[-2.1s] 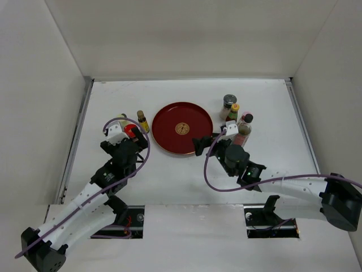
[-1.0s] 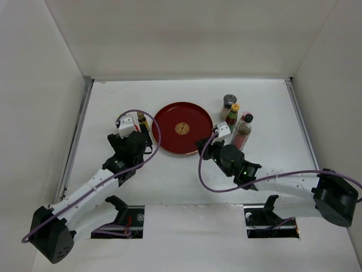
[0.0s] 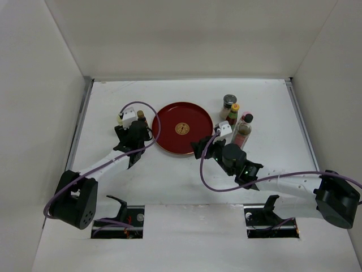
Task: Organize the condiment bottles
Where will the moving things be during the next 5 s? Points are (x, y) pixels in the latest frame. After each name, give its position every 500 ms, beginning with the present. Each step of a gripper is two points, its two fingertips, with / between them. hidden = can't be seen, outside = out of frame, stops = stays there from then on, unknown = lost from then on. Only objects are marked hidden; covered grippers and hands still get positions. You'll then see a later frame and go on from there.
robot's left gripper: (126, 135)/(140, 130) (135, 132)/(150, 129) (162, 111)/(176, 111) (166, 106)/(179, 105) (164, 100)/(182, 98) (152, 98)/(168, 94) (134, 113)/(146, 109) (138, 116)/(144, 114) (149, 108)/(155, 106) (162, 111)/(168, 110) (154, 111)/(172, 109)
robot's right gripper: (191, 142)/(205, 136) (195, 138)/(208, 134) (203, 133)/(216, 131) (202, 133)/(216, 131) (202, 134)/(216, 132) (204, 133)/(216, 132) (205, 136)/(213, 135) stops

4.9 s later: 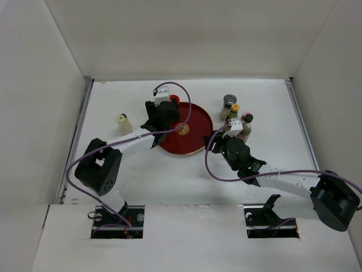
cream-capped shaker: (124, 124) (124, 124) hidden hidden hidden hidden hidden (164, 135) stops
robot's left gripper: (156, 111)/(172, 109) (128, 110)/(147, 103) (113, 123)/(129, 116) (117, 120)/(126, 116) (141, 119)/(151, 116) (156, 130)/(166, 129) (154, 129)/(172, 127) (135, 131)/(154, 126) (132, 137)/(150, 131) stops
robot's right gripper: (204, 136)/(214, 135) (208, 136)/(209, 135) (202, 138)/(210, 137) (201, 137)/(211, 136) (202, 136)/(212, 135) (202, 136)/(212, 135) (200, 135)/(215, 133) (211, 121)/(217, 120) (241, 109)/(261, 113) (242, 114)/(256, 117) (246, 117)/(254, 118)

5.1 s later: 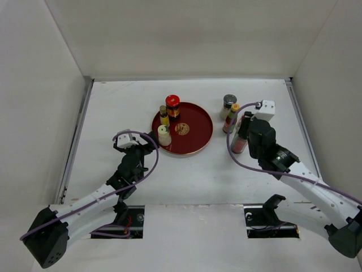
tall clear bottle with black cap: (242, 135) (208, 123) (190, 109) (191, 103) stops
green-label sauce bottle with yellow cap: (231, 119) hidden (231, 119) (231, 119) (231, 119) (231, 119) (230, 120) (223, 121) (192, 118) (181, 118) (181, 118)
robot's right gripper: (243, 118)/(250, 119) (205, 96)/(212, 95) (186, 86)/(193, 84) (187, 83)/(193, 82) (182, 82)/(198, 79) (220, 87)/(241, 89) (227, 106)/(242, 107) (226, 111)/(234, 112) (185, 109)/(192, 107) (172, 107)/(185, 104) (202, 100)/(209, 99)

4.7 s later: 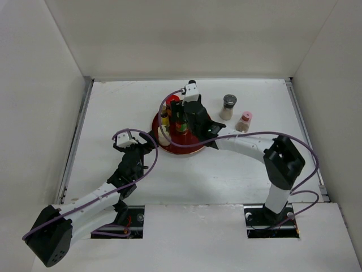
grey-capped glass grinder: (228, 107) (228, 107) (227, 106) (226, 105) (226, 105) (226, 105) (226, 107) (215, 110) (203, 120) stops
robot's right gripper: (173, 108)/(188, 104) (220, 94)/(234, 95) (219, 97)/(236, 98) (221, 94)/(237, 96) (222, 95)/(239, 97) (223, 94)/(235, 95) (223, 94)/(235, 95) (214, 98)/(227, 99) (197, 111)/(210, 110) (219, 101)/(238, 104) (238, 116)/(252, 120)

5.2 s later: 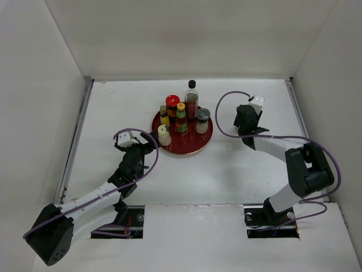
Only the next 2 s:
pink-capped shaker: hidden (209, 133) (183, 138) stops
robot's right gripper: (241, 118)/(250, 120) (204, 132)/(215, 130) (179, 139)/(191, 135) (190, 126)/(210, 123) (217, 128)/(237, 129)

